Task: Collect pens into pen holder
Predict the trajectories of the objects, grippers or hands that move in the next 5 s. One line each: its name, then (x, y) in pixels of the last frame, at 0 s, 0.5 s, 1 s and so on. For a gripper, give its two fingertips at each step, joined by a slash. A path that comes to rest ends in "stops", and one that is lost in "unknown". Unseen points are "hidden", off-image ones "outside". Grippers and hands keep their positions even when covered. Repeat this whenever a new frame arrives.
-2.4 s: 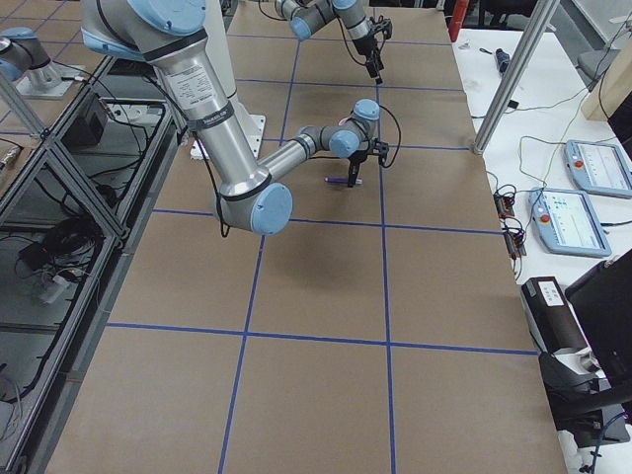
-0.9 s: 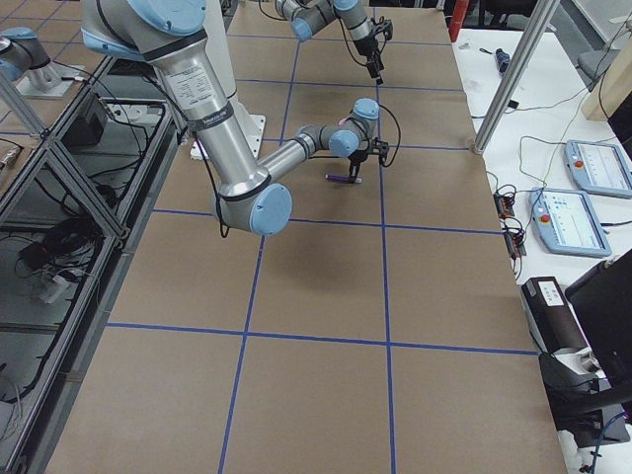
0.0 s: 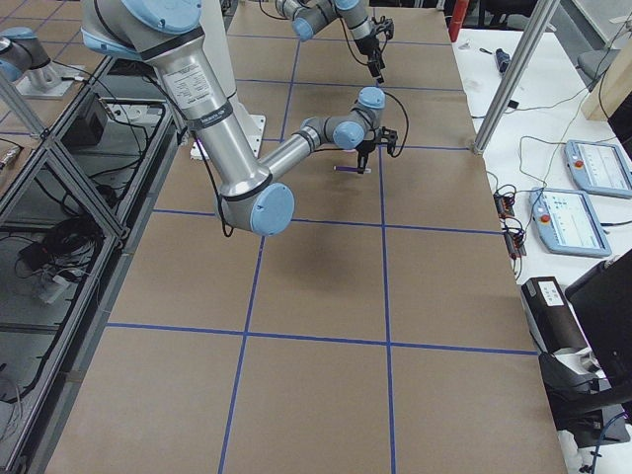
purple pen: (353, 169) (364, 148) (371, 131) (370, 121) (368, 111) (361, 117) (356, 123) (352, 130) (351, 132) (351, 132) hidden
robot's left gripper: (384, 71)/(383, 84) (390, 58)/(388, 71) (397, 34)/(393, 46) (398, 29)/(395, 41) (399, 29)/(395, 41) (399, 30)/(396, 42) (399, 30)/(396, 42) (399, 30)/(396, 42) (404, 20)/(400, 31) (407, 1)/(403, 11) outside/(395, 0)
robot's right gripper: (361, 170)/(360, 174) (369, 153)/(369, 156) (385, 123)/(386, 127) (391, 103)/(391, 106) (376, 105)/(377, 108) (367, 113)/(367, 116) (362, 115)/(363, 118) (361, 108)/(363, 120) (365, 95)/(368, 112) (377, 117)/(383, 133) (387, 175)/(398, 196)

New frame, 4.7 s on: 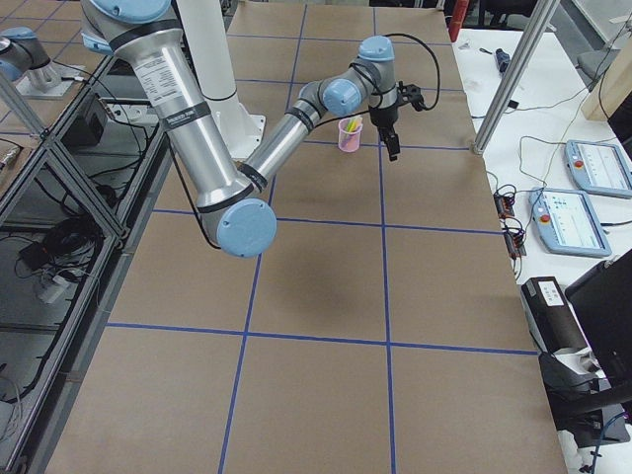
robot's left gripper: outside/(401, 4) outside/(387, 2) outside/(380, 2) outside/(370, 5) outside outside outside stops
robot's right gripper: (384, 143)/(394, 161) (379, 205)/(390, 228) (382, 241)/(390, 267) (383, 258)/(386, 288) (379, 268)/(380, 301) (373, 300)/(374, 335) (372, 310)/(374, 345) (371, 298)/(372, 334) (369, 291)/(368, 326) stops

